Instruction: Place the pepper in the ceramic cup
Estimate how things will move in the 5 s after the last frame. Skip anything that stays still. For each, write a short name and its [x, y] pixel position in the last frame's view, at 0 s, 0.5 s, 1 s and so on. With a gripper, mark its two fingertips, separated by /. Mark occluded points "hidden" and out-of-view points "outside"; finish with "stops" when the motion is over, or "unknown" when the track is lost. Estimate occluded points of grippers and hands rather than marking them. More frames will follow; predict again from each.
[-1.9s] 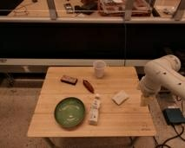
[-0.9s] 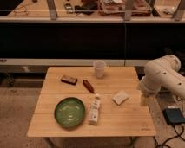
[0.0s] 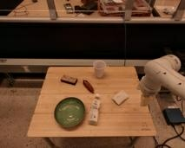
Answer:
robot's right gripper: [141, 106]/[137, 89] [141, 106]/[137, 89] [141, 106]/[137, 89] [141, 106]/[137, 89] [132, 96]/[128, 80] [120, 84]/[116, 68] [120, 82]/[115, 66] [119, 73]/[110, 59] [118, 71]/[108, 58] [119, 66]/[107, 56] [119, 65]/[107, 56]

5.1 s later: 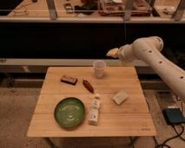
robot's right gripper: [118, 65]/[106, 56] [115, 73]/[101, 70] [114, 76]/[100, 74] [108, 74]/[95, 77] [104, 76]/[91, 82] [96, 84]/[84, 92] [93, 83]/[82, 91] [93, 87]/[82, 95] [93, 86]/[82, 93] [92, 86]/[81, 93] [91, 86]/[83, 90]

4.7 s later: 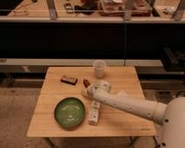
dark red pepper: [88, 86] [86, 87] [89, 83] [97, 77] [107, 74] [109, 68] [105, 65] [101, 62] stops
robot's right gripper: [93, 86]/[81, 92] [88, 87]/[84, 89] [87, 86]/[86, 86] [99, 79]/[98, 79] [107, 77]/[106, 77] [108, 70]/[107, 70] [104, 64]/[104, 64] [101, 64]/[99, 65] [105, 63]/[95, 65] [107, 63]/[94, 66] [109, 63]/[96, 65]

